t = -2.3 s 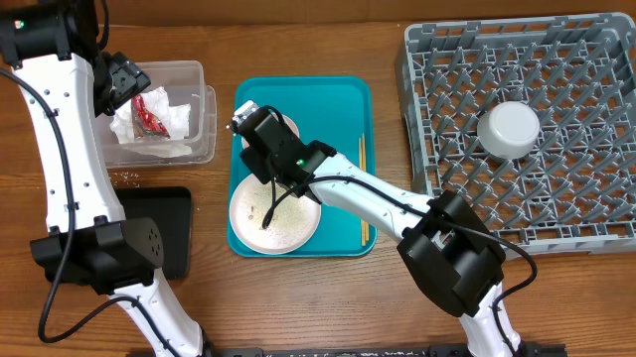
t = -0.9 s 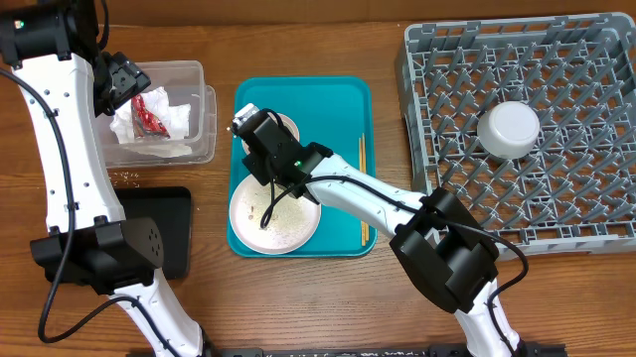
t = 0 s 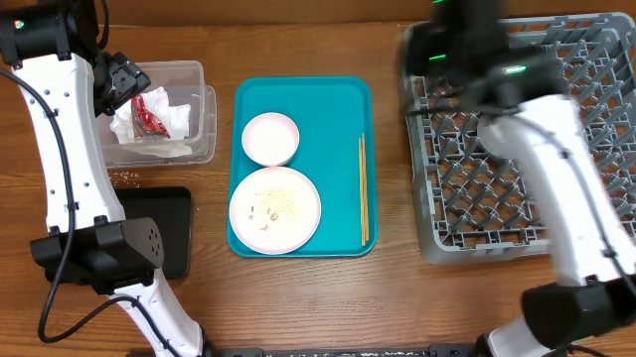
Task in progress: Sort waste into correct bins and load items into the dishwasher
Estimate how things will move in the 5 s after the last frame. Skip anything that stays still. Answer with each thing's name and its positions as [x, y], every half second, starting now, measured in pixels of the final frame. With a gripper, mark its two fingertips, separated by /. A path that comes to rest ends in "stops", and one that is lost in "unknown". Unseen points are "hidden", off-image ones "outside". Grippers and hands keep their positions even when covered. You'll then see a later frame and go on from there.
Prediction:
white cup: hidden [496, 123] [467, 155] [464, 169] [468, 174] [466, 173] [465, 173] [466, 173] [473, 175] [477, 181] [480, 188]
robot's right gripper: [420, 44]/[420, 44] [501, 98]/[502, 98] [469, 142]/[469, 142] [476, 157]/[476, 157] [479, 157]/[479, 159] [478, 153]/[478, 153] [465, 158]/[465, 158] [476, 160]/[476, 166] [498, 158]/[501, 168] [501, 160]/[507, 168] [471, 158]/[472, 158]

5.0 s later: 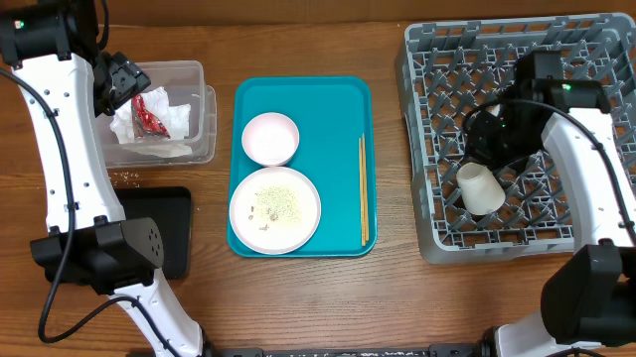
robot's right gripper: [471, 158]/[472, 158] [480, 160]/[480, 160] [478, 172]/[478, 172] [501, 164]/[501, 164] [493, 164]/[493, 164] [496, 184]/[496, 184] [511, 183]/[512, 183] [402, 132]/[439, 144] [354, 158]/[375, 160] [343, 176]/[363, 176] [344, 177]/[361, 178]

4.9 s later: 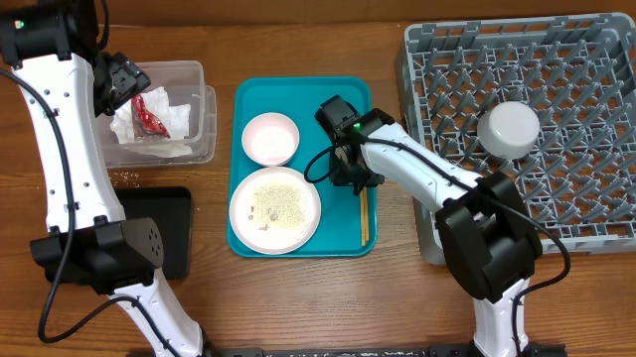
wooden chopstick: [361, 191] [361, 191] [361, 191] [360, 191] [358, 191] [357, 191] [366, 182] [436, 109] [453, 98] [449, 112] [444, 127]
robot's right gripper: [346, 179]/[362, 179] [344, 175]/[361, 175] [346, 175]/[363, 176] [348, 177]/[365, 177] [346, 180]/[363, 181] [351, 180]/[356, 180] [359, 173]/[360, 173] [435, 83]/[436, 83] [457, 84]/[457, 84] [442, 102]/[450, 103] [402, 105]/[414, 107]

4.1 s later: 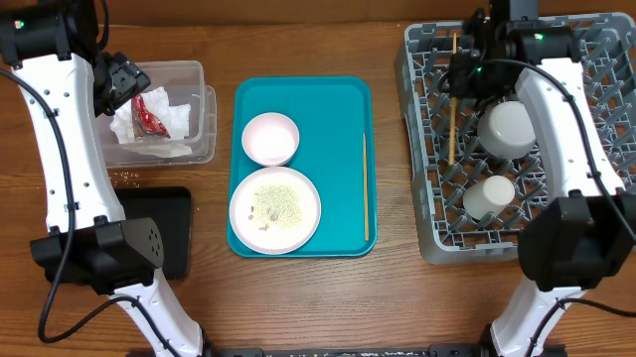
wooden chopstick: [453, 99] [448, 115] [443, 130] [437, 146] stops
wooden chopstick: [365, 187] [365, 187] [365, 187] [365, 187] [365, 187] [365, 187] [363, 185] [358, 180] [426, 114] hidden hidden
robot's right gripper: [449, 86]/[455, 86] [439, 106]/[447, 106] [389, 107]/[402, 109] [351, 171]/[364, 172] [355, 178]/[368, 178] [360, 175]/[373, 175] [356, 182]/[366, 182] [360, 174]/[361, 174] [438, 89]/[438, 89] [455, 93]/[459, 93] [434, 111]/[451, 112]

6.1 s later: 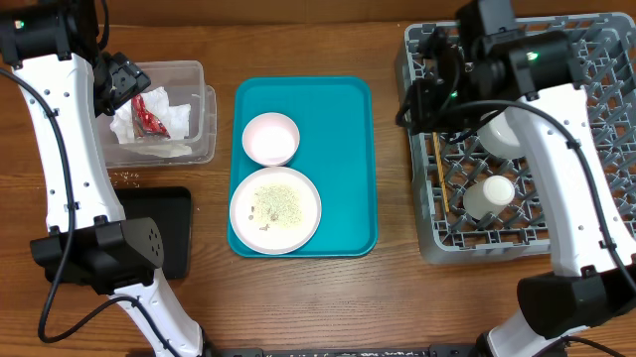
robot's right gripper: [396, 123]/[411, 123] [359, 115]/[406, 110] [356, 103]/[402, 96] [356, 102]/[402, 96] [347, 86]/[392, 88] [312, 75]/[355, 76] [271, 117]/[301, 115] [303, 127]/[303, 127] [304, 132]/[304, 132] [282, 137]/[282, 137] [290, 139]/[291, 138]

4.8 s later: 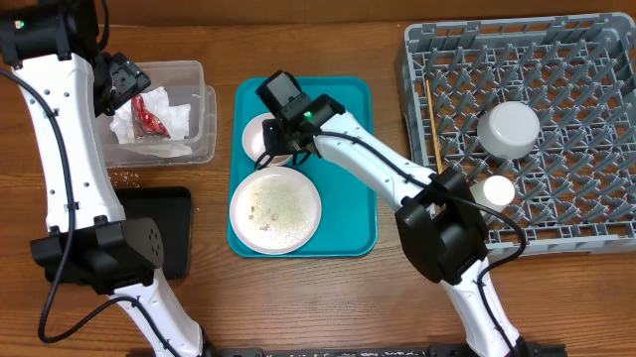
small pink bowl: [270, 139] [270, 139] [292, 138] [315, 138] [327, 136] [329, 135] [329, 135] [329, 135] [329, 135] [347, 119] [394, 79]
robot's right gripper: [282, 141]/[283, 141] [292, 140]/[293, 140] [312, 145]/[312, 145] [343, 133]/[343, 133] [349, 126]/[350, 126] [266, 127]/[299, 122] [286, 130]/[311, 127] [289, 137]/[313, 134] [302, 138]/[307, 137] [307, 140]/[307, 140] [383, 50]/[384, 50]

